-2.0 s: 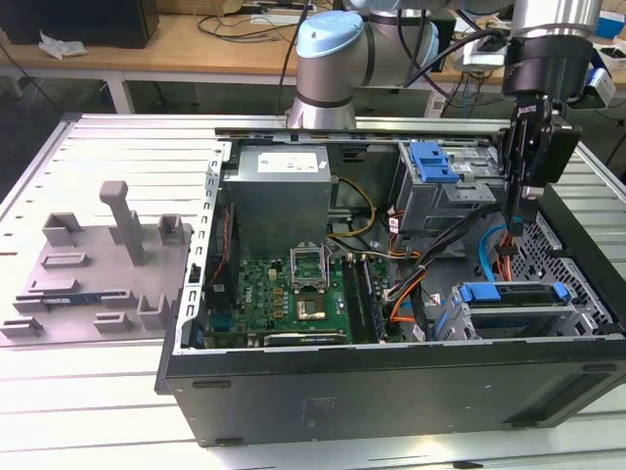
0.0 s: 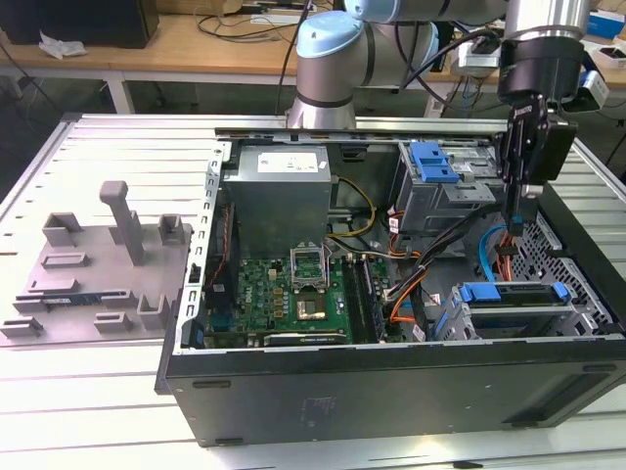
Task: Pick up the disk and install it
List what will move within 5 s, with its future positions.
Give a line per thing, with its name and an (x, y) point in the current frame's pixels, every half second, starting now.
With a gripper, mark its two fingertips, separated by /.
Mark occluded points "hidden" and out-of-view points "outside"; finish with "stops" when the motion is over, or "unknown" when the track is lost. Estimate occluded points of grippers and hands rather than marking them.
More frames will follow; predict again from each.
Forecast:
gripper: (512, 216)/(522, 219) (512, 219)/(522, 221) (513, 221)/(520, 223) (515, 222)/(519, 223) (516, 222)/(520, 223) (516, 222)/(519, 222) (517, 223)/(519, 224) (519, 227)/(522, 228) (521, 225)/(523, 226) (515, 222)/(518, 224) (510, 218)/(512, 220)

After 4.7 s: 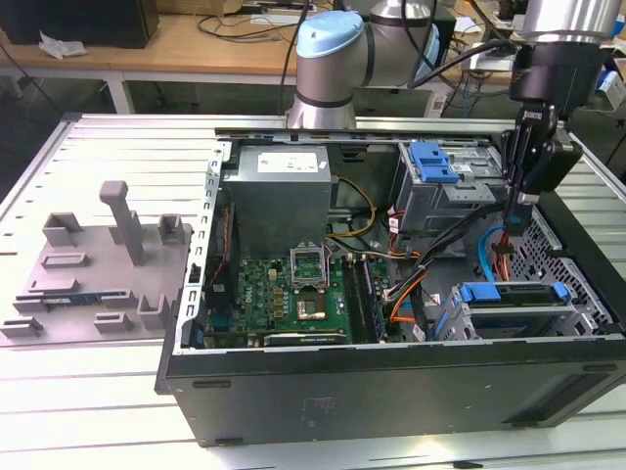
black SATA power connector: (515, 227) (515, 227) (519, 233) (527, 249) (530, 252) (533, 253) stops
gripper: (512, 220)/(514, 222) (510, 218)/(513, 220) (518, 230)/(520, 232) (525, 242)/(528, 245) (527, 245)/(530, 248) (530, 245)/(532, 249) stops

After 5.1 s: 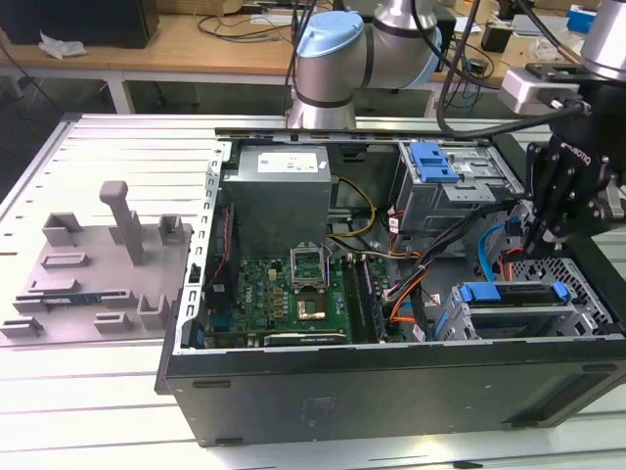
black SATA power connector: (536, 253) (536, 254) (536, 255) (536, 257) (536, 258) (537, 259) (538, 261) (540, 266) (542, 270) stops
gripper: (532, 247)/(535, 251) (532, 250)/(535, 255) (533, 252)/(536, 257) (532, 252)/(535, 257) (532, 252)/(535, 257) (533, 253)/(535, 258) (535, 256)/(538, 261) (538, 261)/(541, 266) (540, 265)/(543, 270) stops

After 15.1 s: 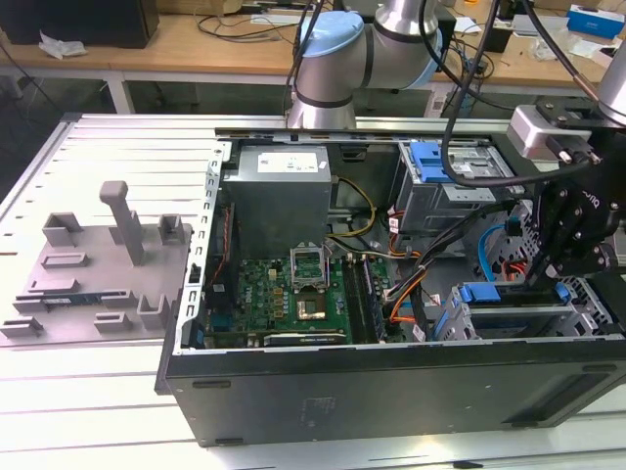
gripper: (535, 277)/(537, 282) (534, 278)/(537, 283) (534, 281)/(537, 286) (536, 275)/(541, 285) (538, 263)/(549, 283) (538, 262)/(549, 282) (538, 262)/(549, 282) (538, 262)/(549, 282) (539, 248)/(551, 267) (537, 230)/(549, 246) (531, 220)/(544, 234)

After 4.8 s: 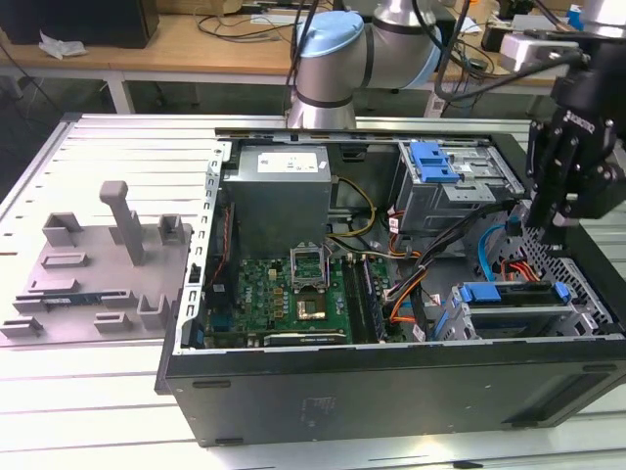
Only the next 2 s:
gripper: (533, 223)/(545, 238) (533, 220)/(546, 233) (531, 218)/(544, 230) (519, 214)/(532, 223) (511, 212)/(524, 220)

